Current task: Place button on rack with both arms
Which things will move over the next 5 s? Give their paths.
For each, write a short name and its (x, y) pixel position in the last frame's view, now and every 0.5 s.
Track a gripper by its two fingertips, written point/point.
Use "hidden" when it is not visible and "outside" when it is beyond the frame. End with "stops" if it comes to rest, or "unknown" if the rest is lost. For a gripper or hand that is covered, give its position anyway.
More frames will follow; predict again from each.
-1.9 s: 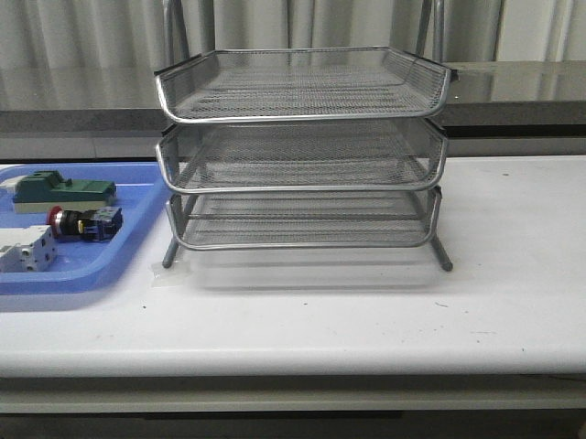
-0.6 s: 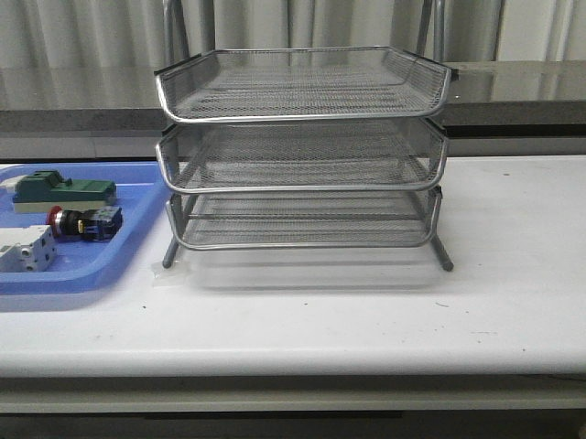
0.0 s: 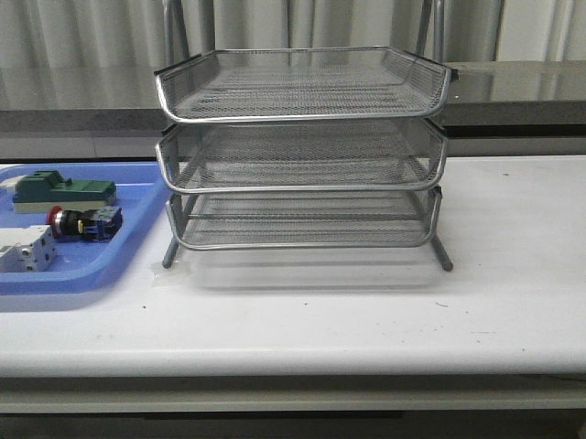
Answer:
silver wire mesh tray: (302, 155) (302, 155) (302, 155) (302, 155) (302, 155) (301, 156) (299, 169) (299, 187) (300, 198) (301, 205) (301, 206)
robot's right gripper: outside outside (576, 117)/outside (442, 143)/(484, 179) (396, 159)/(431, 190) (402, 174)/(413, 184) (409, 209)/(422, 220) (442, 263)/(458, 276) (447, 232)/(494, 264) (519, 236)/(575, 258) outside

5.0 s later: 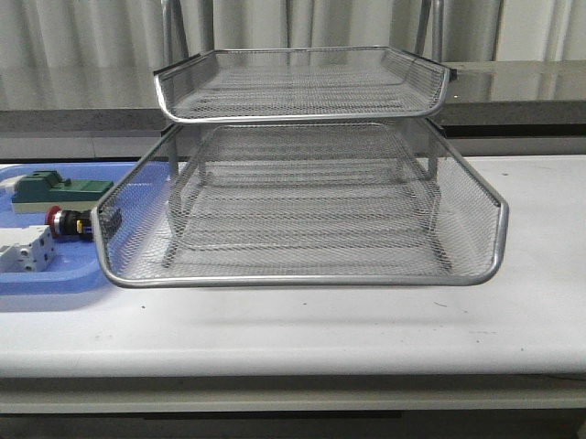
robot's left gripper: outside outside outside outside outside outside outside outside outside outside/(20, 99) outside/(35, 111)

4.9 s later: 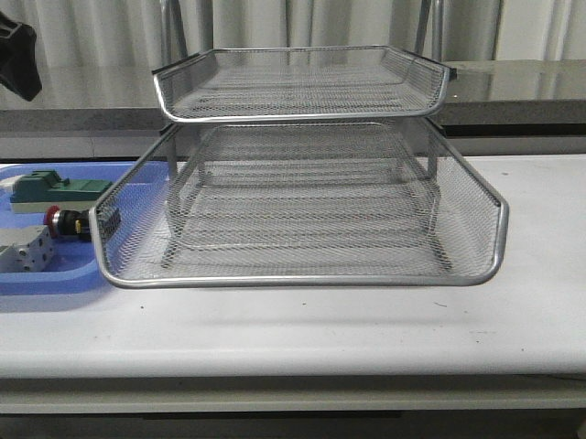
red push button switch: (84, 223) (84, 223) (84, 223) (84, 208) (84, 193) (84, 177) (65, 118) (46, 58) (175, 63) (265, 146) (286, 189)
robot's left gripper: outside/(25, 101) (45, 136)/(69, 159) (94, 186)/(102, 213) (102, 224)/(105, 253) (101, 237)/(103, 256) (105, 190)/(108, 202) (68, 88)/(75, 101) (53, 61)/(59, 74) (207, 72)/(213, 85) (311, 177)/(320, 196) (317, 187)/(329, 211)

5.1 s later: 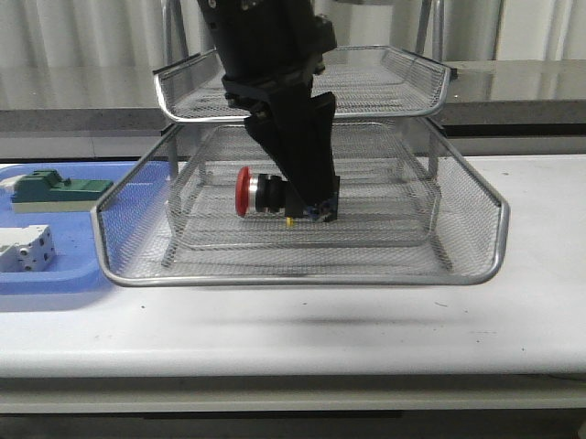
red push button switch: (287, 195) (276, 205) (272, 209) stops
robot's left gripper: (316, 185)/(330, 213) (315, 166)/(332, 194) (197, 18)/(221, 32) outside outside outside outside outside stops
robot's right gripper: outside outside outside outside outside outside outside outside outside outside (519, 281)/(519, 281)

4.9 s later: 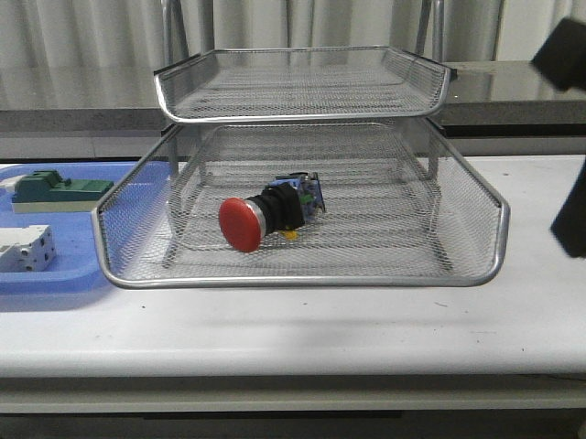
red push button switch: (272, 209) (272, 209) (272, 209) (277, 191) (280, 166) (281, 149) stops
silver wire mesh tray: (301, 206) (301, 206) (301, 206) (301, 189) (302, 168) (302, 154) stops
robot's right gripper: (561, 251)/(561, 251) (397, 343)/(397, 343) (315, 364)/(315, 364) (306, 308)/(306, 308) (350, 242)/(350, 242) (334, 204)/(334, 204) (373, 128)/(373, 128) outside outside outside outside

